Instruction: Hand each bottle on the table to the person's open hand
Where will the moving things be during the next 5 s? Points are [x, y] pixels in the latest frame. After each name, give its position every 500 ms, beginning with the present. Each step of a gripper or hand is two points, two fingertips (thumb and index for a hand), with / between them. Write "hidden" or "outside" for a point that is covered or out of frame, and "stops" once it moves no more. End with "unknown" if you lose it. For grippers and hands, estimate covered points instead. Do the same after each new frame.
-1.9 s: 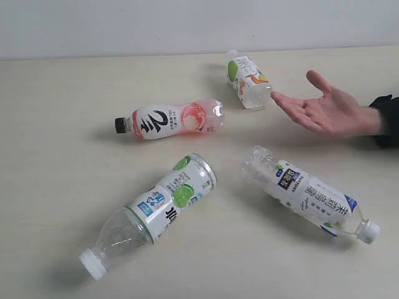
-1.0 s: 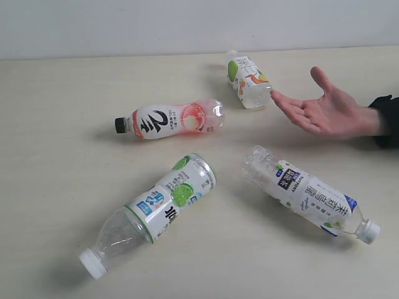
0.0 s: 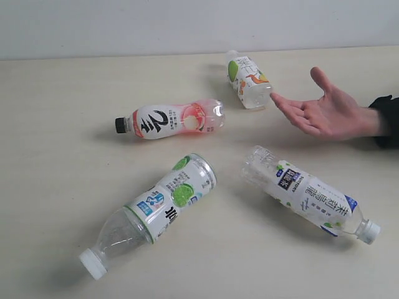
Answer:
clear bottle with white and blue label: [310, 194] [310, 194] [310, 194] [312, 195] [314, 197] [320, 184] [350, 92] [349, 70] [330, 101] [323, 108] [324, 108]
person's hand: [314, 69]/[271, 94] [314, 69]/[271, 95] [313, 69]/[271, 94] [313, 69]/[271, 94] [313, 69]/[271, 94] [313, 69]/[271, 93] [313, 69]/[272, 93] [313, 70]/[272, 93] [315, 73]/[273, 92] [318, 76]/[277, 92] [319, 77]/[278, 92]
robot's right gripper: outside [360, 136]/[365, 133] [308, 200]/[329, 170] [311, 208]/[331, 173] [307, 222]/[328, 189] [318, 228]/[336, 200] [336, 160]/[360, 131] [339, 79]/[384, 63] [315, 127]/[353, 113] [306, 131]/[342, 118] [311, 130]/[347, 115]

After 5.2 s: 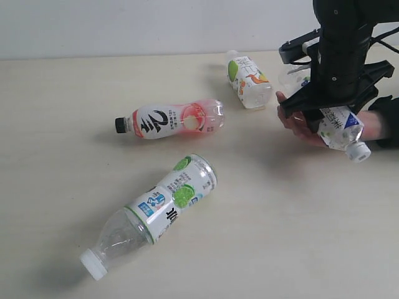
clear bottle with white and blue label: [325, 108] [325, 106] [337, 78] hidden hidden hidden hidden hidden hidden hidden hidden
person's hand: [319, 77]/[277, 93] [326, 74]/[279, 88] [346, 54]/[286, 67] outside outside outside outside outside [378, 0]/[334, 0] [290, 64]/[255, 84] [281, 82]/[249, 110]
robot's right gripper: [311, 130]/[347, 115] [302, 132]/[356, 109] outside outside outside outside outside outside outside outside outside

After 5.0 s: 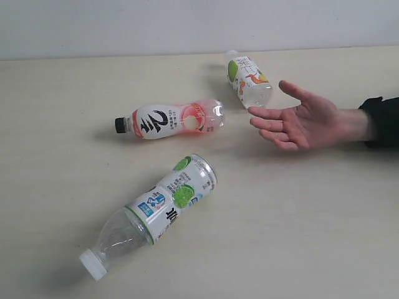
bottle with orange and green label: [248, 80] [248, 80] [248, 80] [248, 80] [248, 80] [252, 78] [254, 56] [267, 51] [286, 70] [292, 103] [293, 114]
person's hand: [281, 82]/[249, 110] [282, 82]/[247, 107] [284, 82]/[248, 107] [283, 84]/[249, 106] [282, 85]/[249, 106] [282, 86]/[249, 106] [281, 88]/[249, 107] [282, 88]/[249, 105] [284, 89]/[250, 104] [290, 90]/[251, 105] [293, 88]/[252, 104]
robot's right gripper: outside [270, 101]/[271, 101] [266, 47]/[266, 47] [248, 66]/[274, 57] [238, 70]/[268, 58] [237, 84]/[265, 73] [236, 76]/[260, 67] [251, 25]/[280, 17] [266, 73]/[298, 65] [279, 125]/[310, 116] [274, 115]/[305, 107]

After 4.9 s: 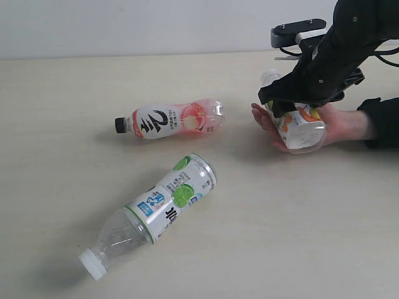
bottle with orange and green label: [294, 115] [292, 114] [289, 106] hidden hidden hidden hidden hidden hidden hidden hidden
person's hand: [292, 88]/[252, 104] [294, 84]/[253, 103] [296, 75]/[256, 96] outside outside outside outside outside [287, 64]/[255, 72] [286, 64]/[251, 77] [286, 65]/[249, 80]
robot's right gripper: [274, 115]/[305, 107] [271, 117]/[311, 107] [295, 57]/[328, 48] [361, 9]/[361, 9] outside outside outside outside outside stops

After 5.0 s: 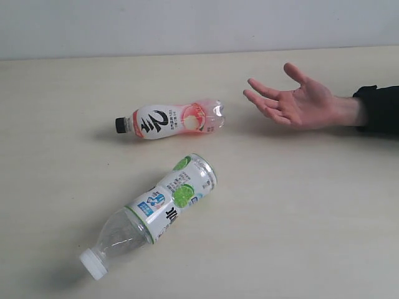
clear bottle with lime label: [152, 214] [152, 214] [152, 214] [152, 214] [152, 214] [152, 214] [152, 214] [152, 214] [152, 214] [151, 212] [153, 186]
person's hand: [286, 65]/[249, 80] [286, 64]/[248, 81] [286, 64]/[248, 80] [287, 65]/[249, 78] [288, 64]/[250, 76] [290, 62]/[253, 73] stops
robot's right gripper: outside outside outside outside [392, 68]/[392, 68] [314, 96]/[314, 96] [222, 122]/[230, 107] [197, 192]/[188, 146] [191, 208]/[162, 166] [182, 216]/[157, 180] [179, 211]/[160, 178]

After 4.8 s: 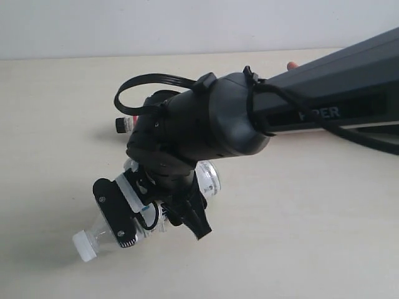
clear bottle with lime label: [150, 209] [158, 153] [225, 109] [322, 71] [326, 75] [306, 90] [302, 93] [316, 77] [375, 16] hidden hidden
person's hand: [290, 63]/[253, 75] [290, 63]/[253, 75] [290, 62]/[253, 75] [290, 62]/[253, 75] [294, 63]/[256, 76] [297, 65]/[259, 76] [302, 68]/[259, 75] [311, 56]/[266, 60] [334, 0]/[291, 2] outside outside
robot's right gripper: [179, 213]/[160, 180] [176, 182]/[164, 142] [266, 105]/[291, 69] [321, 83]/[361, 71] [289, 97]/[324, 89] [286, 108]/[318, 99] [283, 109]/[324, 98] [285, 93]/[333, 79] [320, 4]/[327, 2] outside outside

